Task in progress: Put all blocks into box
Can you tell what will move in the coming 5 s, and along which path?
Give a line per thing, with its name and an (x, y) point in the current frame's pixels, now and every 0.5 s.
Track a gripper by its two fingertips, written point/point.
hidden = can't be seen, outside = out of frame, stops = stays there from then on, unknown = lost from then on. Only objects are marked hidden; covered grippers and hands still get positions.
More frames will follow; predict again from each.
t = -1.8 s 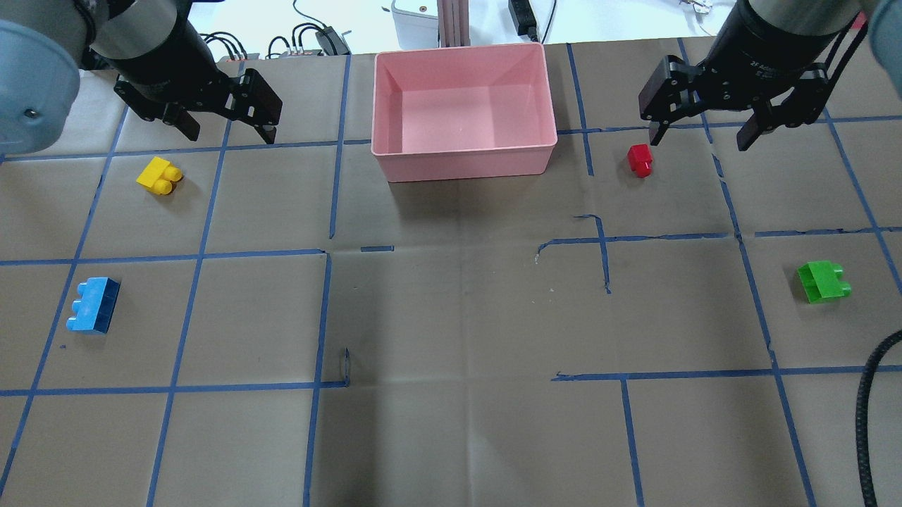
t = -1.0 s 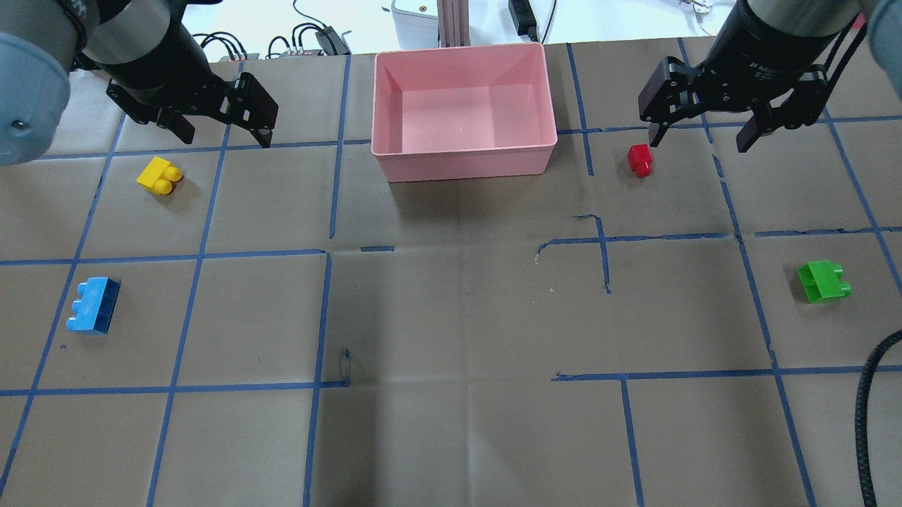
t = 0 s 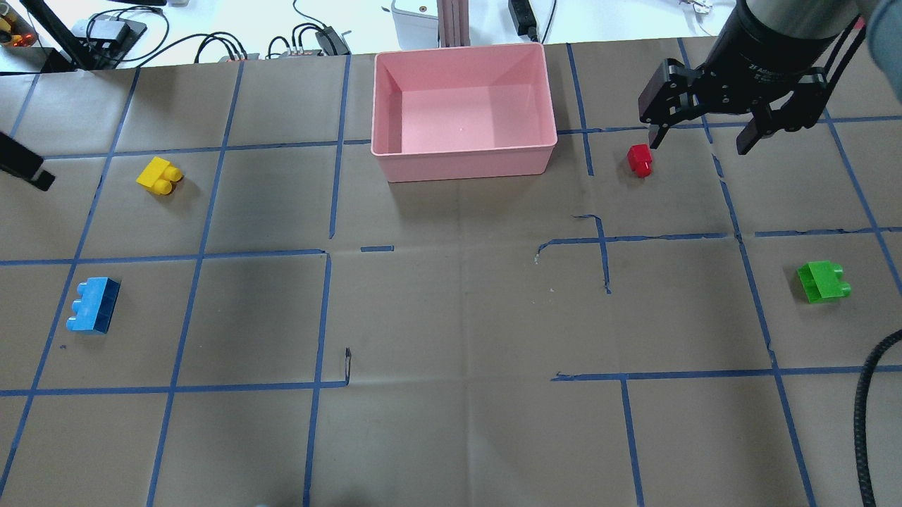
blue block: (93, 306) (93, 306) (93, 306) (93, 306) (93, 306) (93, 306) (93, 306) (93, 306) (90, 303) (86, 277) (77, 204)
robot's left gripper: outside/(55, 186) outside outside outside/(38, 265) (34, 292)/(82, 284) (61, 300)/(105, 291) (74, 305)/(117, 295) (76, 302)/(117, 294) (85, 299)/(114, 293) (75, 288)/(105, 282) (23, 221)/(56, 215)
robot's right gripper: (655, 143)/(735, 149) (654, 144)/(735, 151) (654, 147)/(734, 153) (653, 148)/(733, 154) (654, 149)/(733, 155) (653, 153)/(732, 158) (673, 166)/(747, 168) (777, 175)/(849, 178) (823, 216)/(890, 218) (820, 238)/(880, 247) (812, 247)/(867, 256)

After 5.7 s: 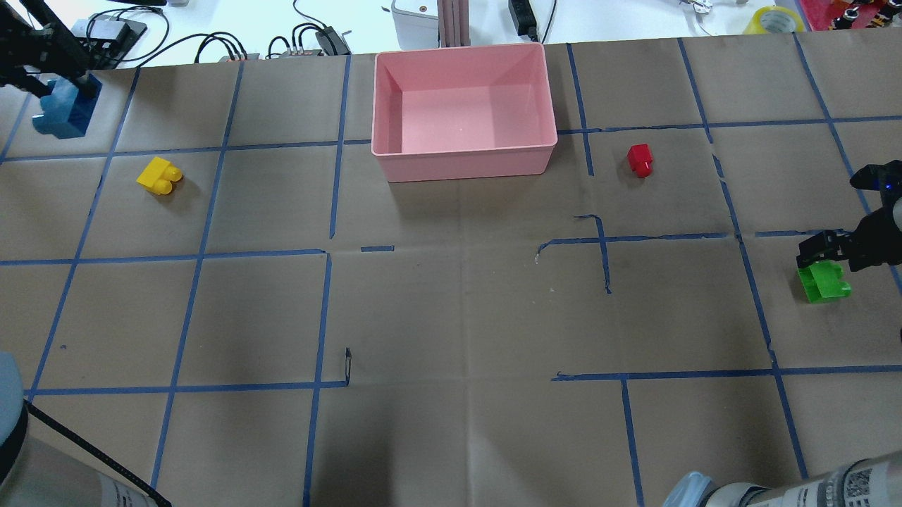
blue block: (66, 107) (221, 49) (369, 61) (407, 96) (414, 92) (421, 114) (423, 121) stops
green block: (823, 282) (823, 282) (823, 282) (823, 282) (823, 282) (833, 275) (863, 252) (857, 156) (709, 135) (592, 93) (507, 62)
robot's left gripper: (58, 101)/(96, 95) (210, 45)/(246, 41) (350, 56)/(385, 52) (392, 89)/(424, 87) (397, 86)/(429, 84) (378, 56)/(427, 52) (285, 27)/(340, 21) (150, 49)/(204, 46) (63, 83)/(110, 92) (76, 102)/(113, 119) (110, 125)/(144, 143)
robot's right gripper: (803, 262)/(852, 265) (805, 259)/(855, 258) (800, 270)/(852, 269) (804, 278)/(857, 276) (804, 282)/(853, 280) (817, 279)/(852, 277) (859, 237)/(897, 234) (835, 163)/(876, 158) (689, 135)/(729, 136) (566, 87)/(602, 91) (480, 60)/(512, 63)

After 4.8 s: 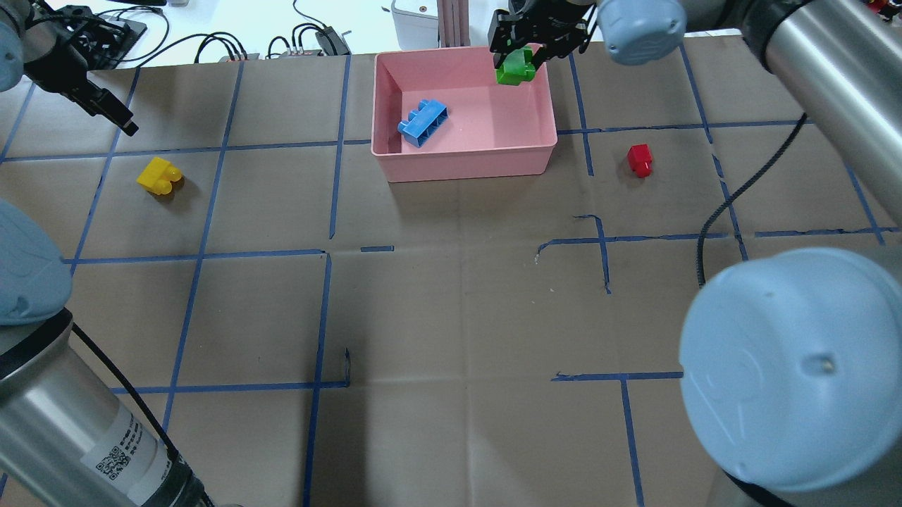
green block: (514, 65) (493, 55) (461, 106) stops
yellow block: (159, 176) (159, 176) (159, 176) (159, 176) (159, 176) (158, 175) (154, 169) (120, 119) (166, 82) (259, 62) (355, 65)
red block: (640, 159) (640, 159) (640, 159) (640, 159) (640, 159) (640, 159) (640, 159) (640, 159) (653, 145) (674, 124) (677, 106)
robot's left gripper: (99, 116)/(134, 133) (131, 149)/(164, 166) (141, 163)/(174, 180) (144, 173)/(177, 189) (148, 179)/(175, 192) (149, 176)/(173, 187) (146, 170)/(168, 180) (105, 116)/(131, 126) (127, 79)/(157, 83) (251, 66)/(282, 57) (368, 79)/(399, 68)
robot's right gripper: (500, 64)/(533, 67) (466, 50)/(498, 52) (457, 41)/(505, 45) (504, 45)/(555, 45) (615, 98)/(670, 98) (637, 143)/(687, 144) (627, 156)/(674, 157) (625, 160)/(668, 160) (635, 165)/(653, 164) (664, 129)/(684, 125) (662, 108)/(683, 103)

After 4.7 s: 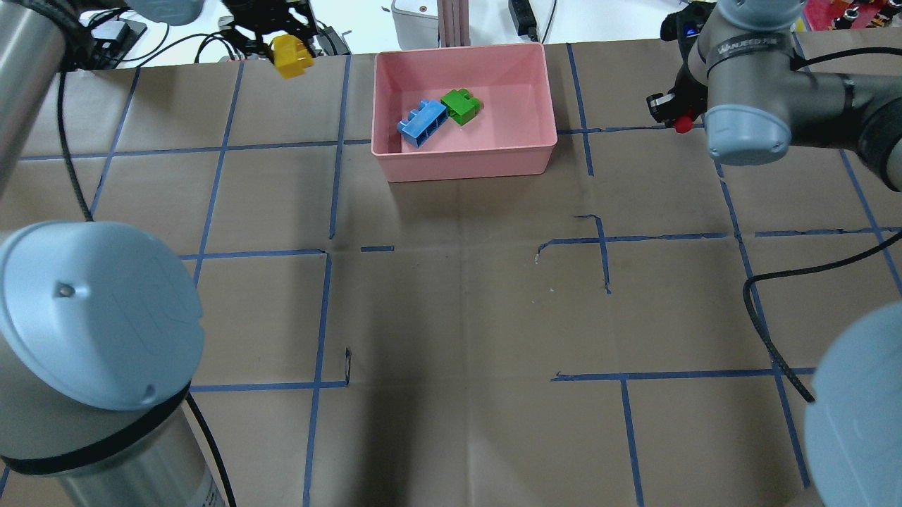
yellow block: (290, 55) (388, 70) (421, 94) (458, 138) stops
red block: (681, 117) (675, 100) (558, 86) (519, 92) (502, 115) (526, 138) stops
robot's left gripper: (296, 66)/(328, 55) (389, 89)/(419, 78) (403, 101)/(436, 89) (331, 70)/(381, 60) (240, 70)/(298, 63) (212, 100)/(277, 94) (212, 115)/(280, 111) stops
robot's right gripper: (672, 120)/(692, 115) (632, 102)/(651, 98) (549, 90)/(565, 87) (505, 86)/(520, 85) (481, 76)/(518, 76) (496, 72)/(537, 72) (560, 90)/(612, 92) (608, 142)/(677, 145) (619, 210)/(700, 214) (596, 237)/(678, 240) (593, 230)/(674, 232)

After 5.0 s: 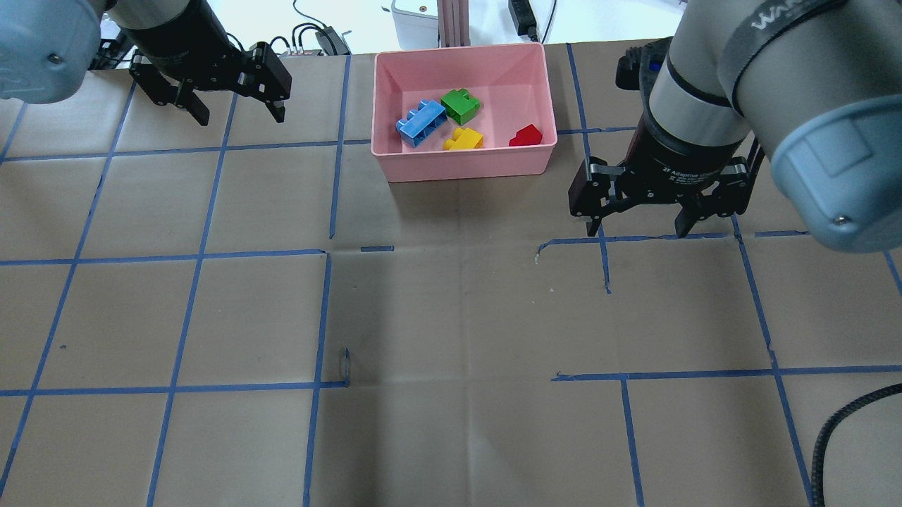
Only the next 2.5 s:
robot's right gripper: (593, 230)/(674, 232) (615, 210)/(696, 214) (623, 201)/(704, 206) (627, 201)/(707, 205) (629, 195)/(711, 199) (644, 181)/(727, 183)

